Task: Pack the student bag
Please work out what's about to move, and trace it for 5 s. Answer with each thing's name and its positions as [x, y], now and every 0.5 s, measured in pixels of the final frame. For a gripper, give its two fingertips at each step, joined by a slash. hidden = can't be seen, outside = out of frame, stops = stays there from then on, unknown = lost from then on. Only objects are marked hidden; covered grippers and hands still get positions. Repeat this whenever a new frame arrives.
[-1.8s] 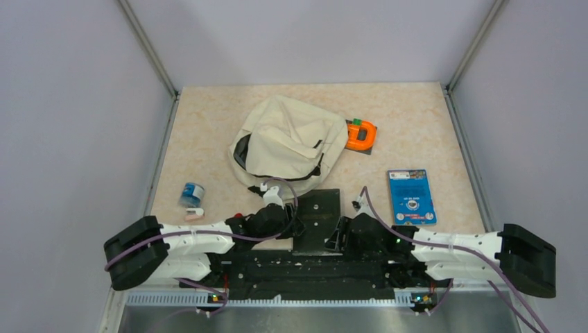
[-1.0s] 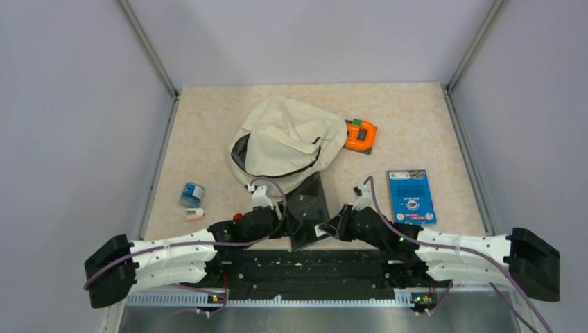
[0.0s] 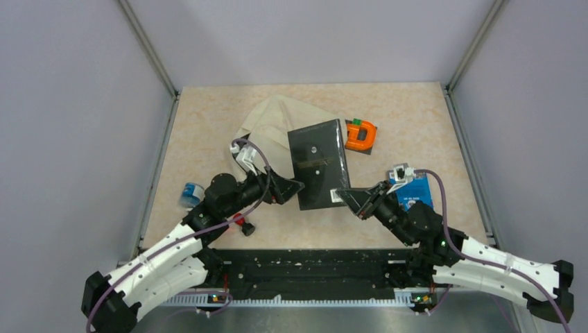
black notebook: [319, 165] [303, 166] [293, 169] [278, 165] [234, 150] [212, 152] [213, 163] [222, 168] [240, 167] [251, 170] [259, 168]
robot's left gripper: [288, 181]/[303, 183] [288, 172]/[294, 180] [290, 179]/[290, 180] [278, 178]/[280, 178] [229, 151]/[232, 149] [212, 160]/[216, 158] [211, 173]/[214, 171] [222, 178]/[226, 176] [240, 171]/[242, 168] [250, 180]/[251, 178] [256, 172]/[257, 169]
robot's right gripper: [339, 188]/[341, 188] [322, 189]/[322, 188] [322, 189]/[323, 188] [321, 167]/[343, 159] [306, 164]/[325, 149] [268, 186]/[279, 160] [270, 168]/[272, 165] [281, 132]/[282, 131] [286, 122]/[286, 121] [287, 115]/[287, 114] [287, 124]/[287, 124]

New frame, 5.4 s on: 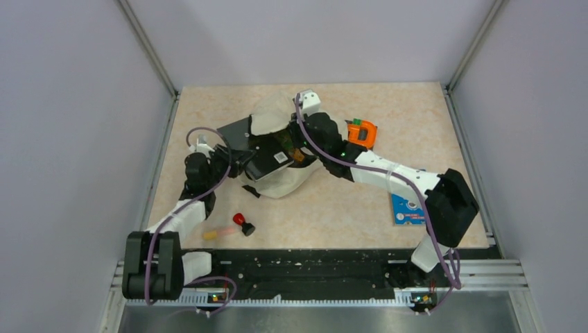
black notebook: [256, 148] [269, 144] [279, 142] [281, 144] [282, 144] hidden hidden hidden hidden hidden hidden
robot's left gripper: [253, 154]/[254, 151] [273, 145]/[275, 142] [274, 145]/[280, 138] [267, 158]/[275, 151] [278, 153]/[282, 149] [275, 150]/[285, 144] [261, 157]/[273, 152] [273, 156]/[285, 152] [277, 152]/[289, 148] [277, 151]/[289, 148] [275, 161]/[287, 158]
robot's right gripper: [287, 128]/[287, 128] [283, 131]/[283, 130] [284, 130]/[284, 130] [284, 130]/[284, 130] [284, 130]/[285, 130] [289, 127]/[290, 127] [315, 124]/[321, 123] [310, 141]/[332, 135] [353, 143]/[377, 144] [421, 158]/[444, 175] [416, 175]/[436, 193]

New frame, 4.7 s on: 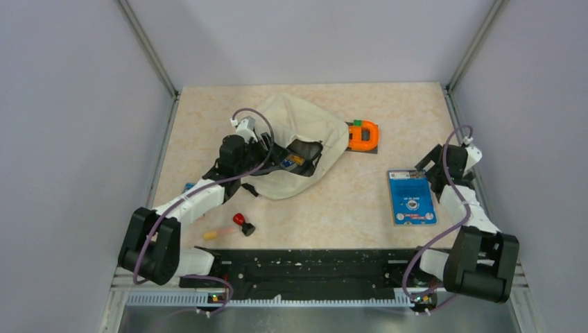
blue book: [412, 197] [410, 197] [368, 202] [326, 207] [325, 207] [326, 205] [325, 203] [329, 200] [338, 181] [325, 178] [314, 180]
robot's left gripper: [278, 155]/[290, 152] [273, 162]/[285, 159] [260, 183]/[274, 181] [282, 206]/[294, 206] [291, 219]/[302, 216] [304, 217]/[309, 216] [307, 218]/[311, 217] [297, 209]/[309, 210] [296, 193]/[309, 197] [308, 188]/[317, 194] [309, 184]/[311, 188]
robot's right gripper: [424, 166]/[445, 184] [410, 176]/[428, 192] [354, 191]/[372, 200] [328, 200]/[347, 206] [330, 206]/[346, 211] [330, 205]/[344, 209] [328, 200]/[338, 203] [341, 202]/[341, 202] [354, 184]/[355, 184] [340, 179]/[341, 179] [332, 183]/[332, 182]

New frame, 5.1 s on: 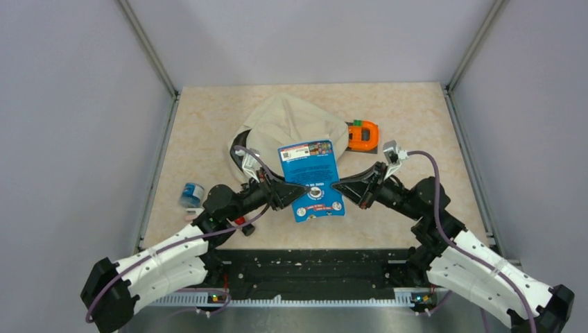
blue book: [311, 180] [282, 164] [227, 148] [207, 151] [206, 156] [215, 157] [235, 155] [253, 164] [268, 164] [274, 154] [272, 148]
robot's left gripper: [308, 185]/[310, 187] [287, 179]/[290, 179] [223, 146]/[227, 144] [207, 161]/[211, 158] [204, 164]/[208, 161] [212, 165]/[216, 163] [228, 161]/[232, 159] [250, 170]/[252, 168] [263, 173]/[265, 171] [271, 159]/[272, 156] [268, 151]/[268, 147]
robot's right gripper: [332, 182]/[332, 181] [330, 177]/[347, 162] [289, 188]/[303, 164] [260, 188]/[270, 163] [259, 188]/[268, 164] [267, 168]/[268, 166] [282, 131]/[283, 131] [287, 113]/[287, 113] stops

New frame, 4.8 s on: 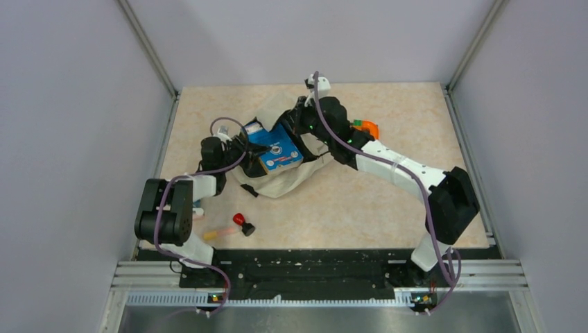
blue book: [274, 148] [269, 147] [277, 144] [280, 143] [281, 143] [283, 143] [286, 143] hidden hidden hidden hidden
robot's left gripper: [269, 151]/[270, 147] [266, 154]/[267, 150] [281, 139]/[282, 135] [278, 143]/[285, 132] [274, 152]/[280, 146] [285, 147]/[288, 144] [274, 151]/[287, 144] [230, 177]/[247, 166] [223, 181]/[241, 171] [225, 167]/[244, 165] [245, 161]/[264, 165]
robot's right gripper: [285, 115]/[285, 115] [283, 117]/[283, 117] [279, 121]/[280, 121] [281, 120]/[282, 120] [282, 121]/[283, 121] [283, 121]/[283, 121] [285, 123]/[285, 122] [275, 140]/[276, 139] [258, 173]/[277, 155] [323, 134]/[343, 130] [323, 147]/[334, 146]

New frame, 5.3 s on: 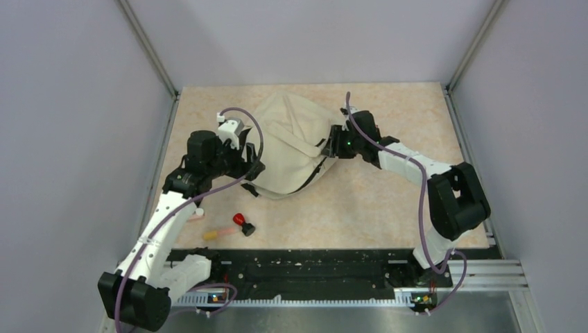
robot's left gripper: [245, 161]/[264, 166] [243, 161]/[263, 166] [246, 162]/[265, 167] [260, 169]/[276, 176] [271, 179]/[286, 186] [284, 179]/[297, 185] [292, 177]/[299, 180] [295, 177]/[300, 179] [296, 179]/[301, 181] stops
robot's right gripper: [322, 153]/[331, 153] [323, 157]/[325, 157] [313, 172]/[313, 172] [295, 182]/[295, 182] [294, 165]/[309, 160] [328, 151]/[347, 149] [327, 159]/[346, 157] [321, 167]/[341, 167] [319, 165]/[338, 165] [319, 165]/[338, 166] [314, 170]/[333, 172]

